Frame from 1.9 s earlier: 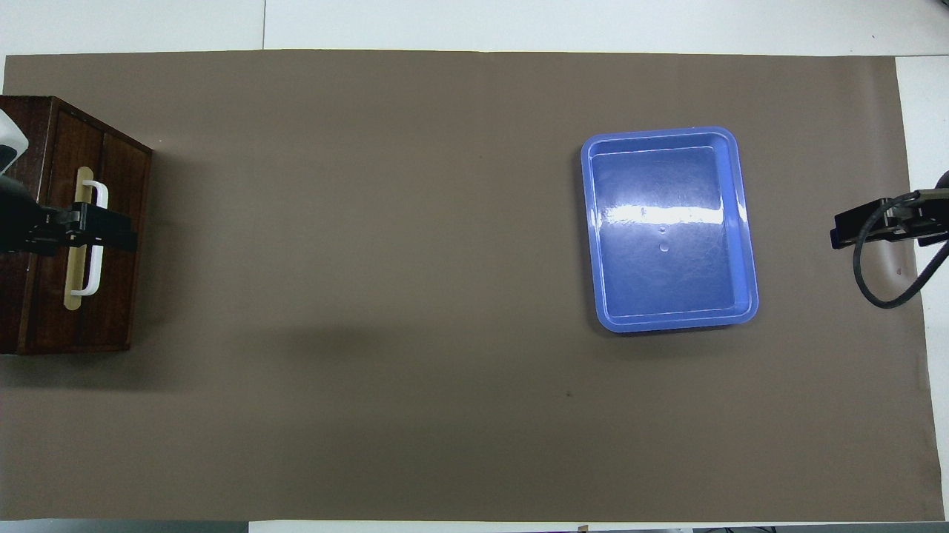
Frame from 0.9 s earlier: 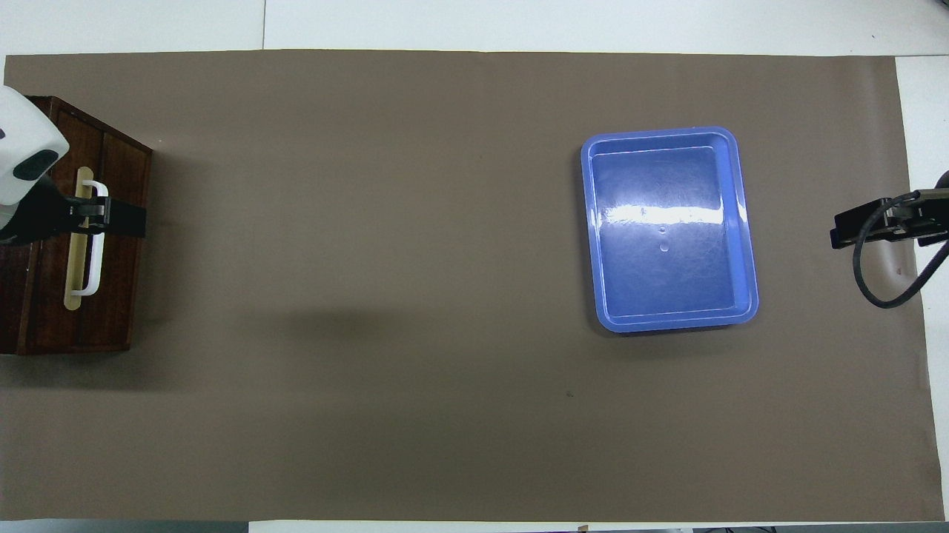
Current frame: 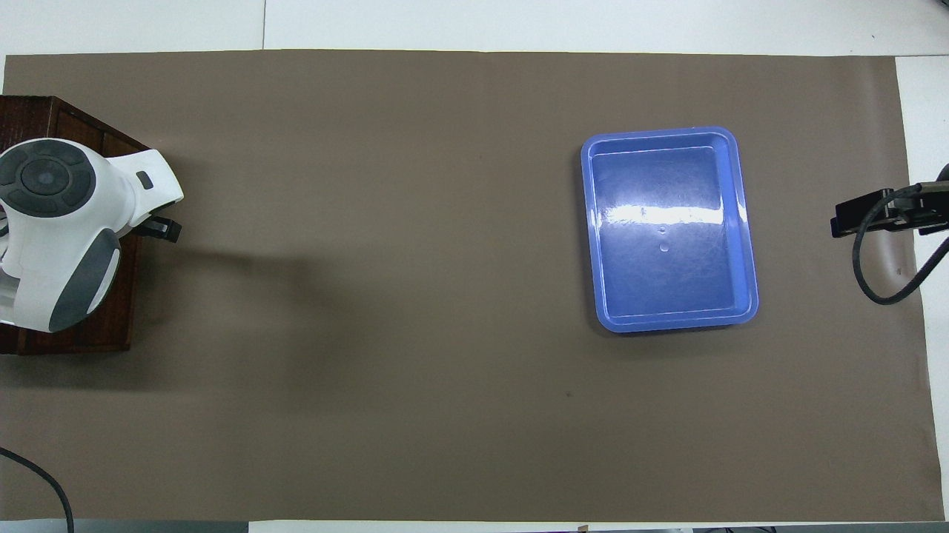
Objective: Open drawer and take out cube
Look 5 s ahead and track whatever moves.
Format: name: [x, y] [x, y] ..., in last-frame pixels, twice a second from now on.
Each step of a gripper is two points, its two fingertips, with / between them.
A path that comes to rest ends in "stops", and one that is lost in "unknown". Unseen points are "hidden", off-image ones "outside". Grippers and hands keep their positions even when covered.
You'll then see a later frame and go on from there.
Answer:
wooden drawer with white handle: [33, 234] [35, 234] [92, 235] [112, 235] stops
robot's left gripper: [157, 227]/[90, 207] [168, 233]/[103, 215] [245, 233]/[184, 222] [265, 240]/[205, 230] [260, 218]/[194, 212] [147, 187]/[74, 211] [108, 193]/[81, 257] [56, 225]/[62, 287] [78, 238]/[93, 296] [102, 231]/[116, 290] [104, 242]/[116, 288]
robot's right gripper: [920, 224]/[838, 227] [922, 225]/[840, 227] [924, 226]/[843, 227] [922, 228]/[841, 229] [920, 230]/[839, 231] [919, 230]/[838, 231] [917, 232]/[836, 232] [901, 249]/[822, 242] [857, 278]/[784, 257] [812, 294]/[749, 257] [735, 301]/[691, 246]

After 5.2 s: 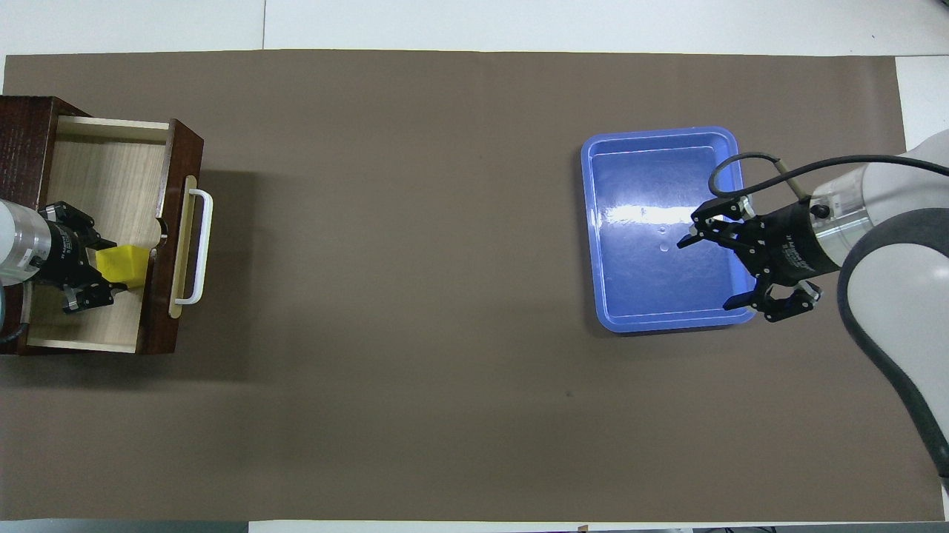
yellow cube: [123, 266] [137, 253] [247, 232] [382, 269] [441, 296] [446, 296] [448, 299] [449, 300] [456, 296] [473, 276] [545, 242]
robot's left gripper: [111, 248]/[120, 281] [91, 220]/[99, 257] [248, 214]/[257, 252] [400, 269]/[410, 306] [425, 275]/[434, 312] [431, 278]/[440, 314] [430, 279]/[439, 315] [432, 283]/[441, 319] [431, 279]/[440, 319] [336, 220]/[347, 282] [221, 195]/[221, 254]
robot's right gripper: [700, 300]/[661, 242] [622, 291]/[597, 230] [547, 296]/[529, 233] [510, 320]/[494, 259] [485, 325]/[470, 266] [466, 338]/[449, 279] [463, 339]/[446, 280] [453, 323]/[443, 283] [452, 320]/[443, 285] [456, 315]/[448, 280] [570, 236]/[568, 201]

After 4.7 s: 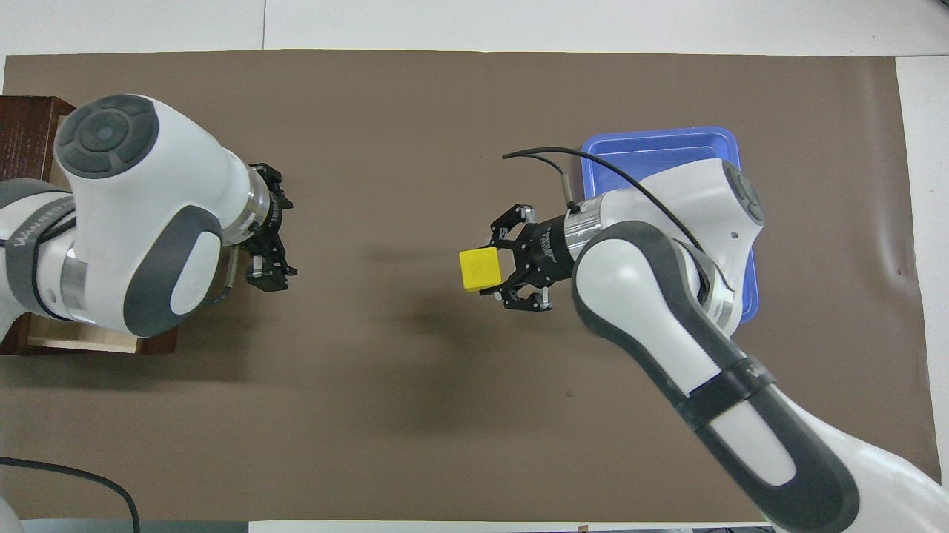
wooden drawer with white handle: [113, 235] [110, 235] [88, 235] [50, 234] [33, 234] stops
yellow cube: [480, 268] [594, 222] [642, 198] [633, 191] [625, 196] [621, 203] stops
robot's left gripper: [278, 205]/[282, 266] [196, 193]/[191, 252] [159, 191]/[147, 250] [83, 197]/[64, 256] [95, 198]/[66, 256] [122, 232]/[60, 277] [156, 270]/[80, 283] [152, 269]/[76, 276] [148, 265]/[72, 273] [149, 265]/[73, 272] [143, 260]/[65, 265]
robot's right gripper: [485, 288]/[480, 253] [620, 221]/[620, 188] [637, 211]/[637, 181] [632, 207]/[632, 178] [617, 216]/[616, 187] [617, 221]/[616, 191] [622, 229]/[621, 179] [653, 221]/[642, 163] [738, 231]/[695, 179] [867, 211]/[792, 208] [913, 236]/[834, 245]

